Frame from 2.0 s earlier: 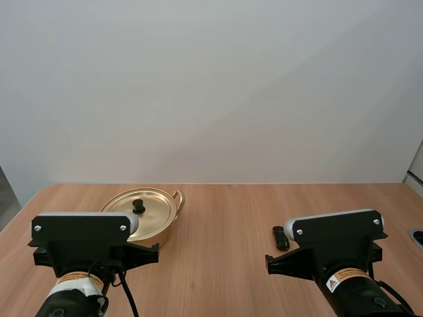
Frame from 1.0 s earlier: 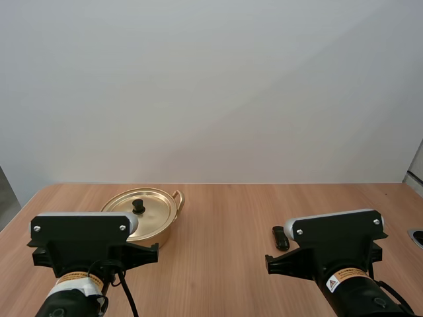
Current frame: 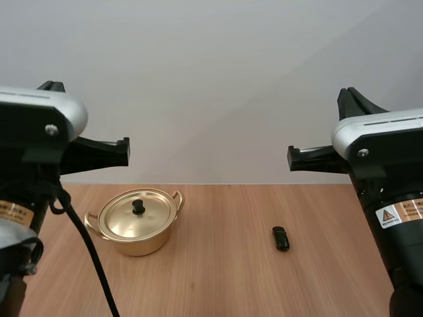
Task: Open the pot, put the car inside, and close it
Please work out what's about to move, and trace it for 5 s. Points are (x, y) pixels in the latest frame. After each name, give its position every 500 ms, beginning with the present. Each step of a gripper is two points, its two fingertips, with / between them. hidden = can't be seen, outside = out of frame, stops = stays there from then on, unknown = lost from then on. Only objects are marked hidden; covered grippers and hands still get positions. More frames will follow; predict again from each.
gold pot lid with black knob: (137, 213) (137, 213) (137, 213) (137, 213) (137, 213) (137, 213) (136, 214) (139, 111) hidden (113, 0) (113, 0)
robot's left gripper: (53, 90)/(53, 90) (99, 79)/(99, 79) (128, 130)/(135, 133) (129, 171)/(157, 181) (127, 194)/(152, 204) (129, 201)/(152, 211) (132, 204)/(142, 208) (135, 122)/(147, 126) outside outside outside
robot's right gripper: (348, 95)/(348, 95) (322, 157)/(322, 157) (316, 171)/(316, 171) (316, 172)/(316, 172) (316, 172)/(316, 172) (316, 172)/(316, 172) (316, 171)/(316, 171) (314, 177)/(314, 177) (303, 192)/(303, 192) (282, 194)/(291, 191) (270, 237)/(292, 229)

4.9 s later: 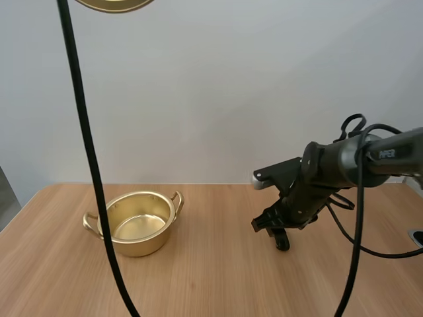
black toy car: (281, 238) (281, 238) (279, 224) (243, 175) (189, 165) (140, 195) (133, 208) (136, 217) (139, 222) stops
robot's right gripper: (269, 231)/(291, 223) (272, 233)/(293, 225) (277, 241)/(289, 236) (251, 173)/(264, 166) (159, 158)/(171, 150) (131, 207)/(140, 195) (134, 224)/(141, 212) (139, 225)/(144, 213) (140, 230)/(145, 218) (130, 212)/(141, 193) (154, 148)/(167, 134)

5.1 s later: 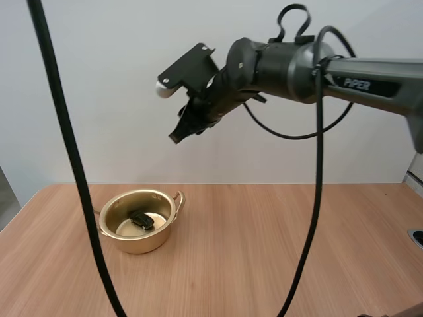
gold pot lid with black knob: hidden hidden (119, 79) (130, 150) (136, 196) (135, 211) stops
robot's left gripper: outside outside (112, 76)/(128, 80) (122, 152)/(134, 155) (129, 190)/(141, 192) (128, 202)/(139, 204) (126, 199)/(153, 203) (111, 134)/(145, 140) (95, 146)/(136, 151) (101, 180)/(144, 187) (89, 209)/(106, 210)
robot's right gripper: (182, 128)/(193, 118) (277, 64)/(277, 64) (329, 3)/(329, 3) outside (325, 11)/(325, 11) (324, 14)/(324, 14) (323, 15)/(323, 15) (312, 60)/(312, 60) (289, 146)/(289, 146) (295, 133)/(295, 133) (300, 125)/(300, 125)

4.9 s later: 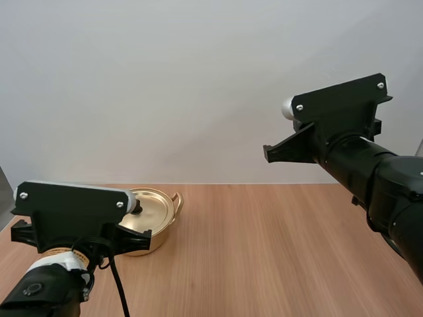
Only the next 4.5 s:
robot's left gripper: (94, 207)/(112, 208) (100, 207)/(117, 207) (110, 226)/(125, 227) (104, 226)/(119, 226) (104, 226)/(119, 226) (104, 226)/(119, 226) (104, 226)/(119, 226) (109, 225)/(121, 225) (115, 224)/(115, 224) (115, 224)/(115, 224)
robot's right gripper: (298, 125)/(298, 125) (306, 123)/(306, 123) (293, 131)/(293, 131) (302, 141)/(302, 141) (298, 190)/(298, 190) (320, 184)/(320, 184) (312, 208)/(312, 208) (295, 232)/(295, 232) (304, 236)/(304, 236) (304, 236)/(304, 236)

